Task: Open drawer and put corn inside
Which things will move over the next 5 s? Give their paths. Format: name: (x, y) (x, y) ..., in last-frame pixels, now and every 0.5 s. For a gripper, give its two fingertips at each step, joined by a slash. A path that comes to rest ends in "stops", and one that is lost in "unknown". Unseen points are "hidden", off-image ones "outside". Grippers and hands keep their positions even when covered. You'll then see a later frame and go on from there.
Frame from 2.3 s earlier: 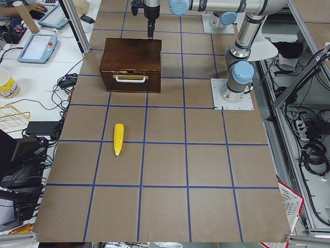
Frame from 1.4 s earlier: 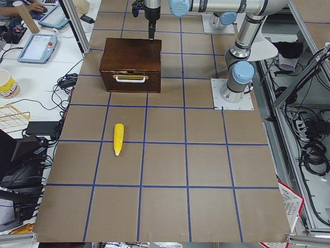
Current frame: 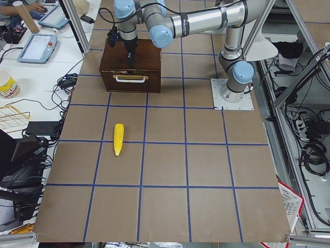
robot's left gripper: (132, 68)/(134, 55) (126, 87)/(129, 73) (123, 93)/(127, 80) (124, 94)/(126, 80) (124, 93)/(126, 79) (126, 94)/(128, 80) (127, 95)/(129, 81) (127, 96)/(128, 82) (127, 99)/(129, 85) (127, 101)/(128, 88) (127, 103)/(128, 89)

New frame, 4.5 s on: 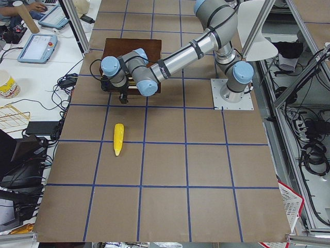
robot's left gripper: (127, 101)/(128, 88) (127, 103)/(128, 89) (127, 107)/(128, 93) (128, 109)/(128, 95) (128, 111)/(129, 97) (128, 112)/(128, 98) (126, 112)/(127, 98) (121, 118)/(125, 104) (114, 124)/(124, 112) (112, 128)/(126, 121) (109, 131)/(124, 130)

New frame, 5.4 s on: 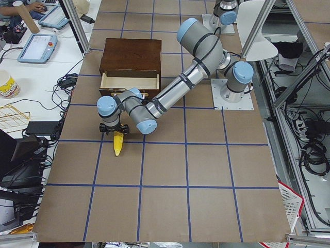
yellow corn cob: (119, 139) (118, 139) (118, 138) (117, 136) (114, 128) (113, 116) (113, 104) (113, 93) (114, 82) (118, 81) (122, 80)
robot's left gripper: (109, 134)/(124, 134) (111, 137)/(126, 137) (114, 139)/(124, 139) (114, 136)/(118, 136) (111, 128)/(116, 127) (111, 117)/(115, 115) (109, 105)/(113, 102) (110, 94)/(113, 91) (114, 84)/(115, 81) (119, 78)/(120, 75) (123, 81)/(124, 78)

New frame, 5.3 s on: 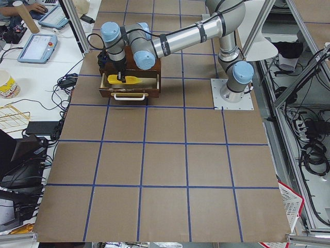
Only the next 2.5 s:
robot's left gripper: (124, 82)/(125, 79) (125, 87)/(126, 78) (126, 86)/(127, 74) (129, 76)/(130, 64) (138, 53)/(139, 42) (149, 41)/(149, 31)

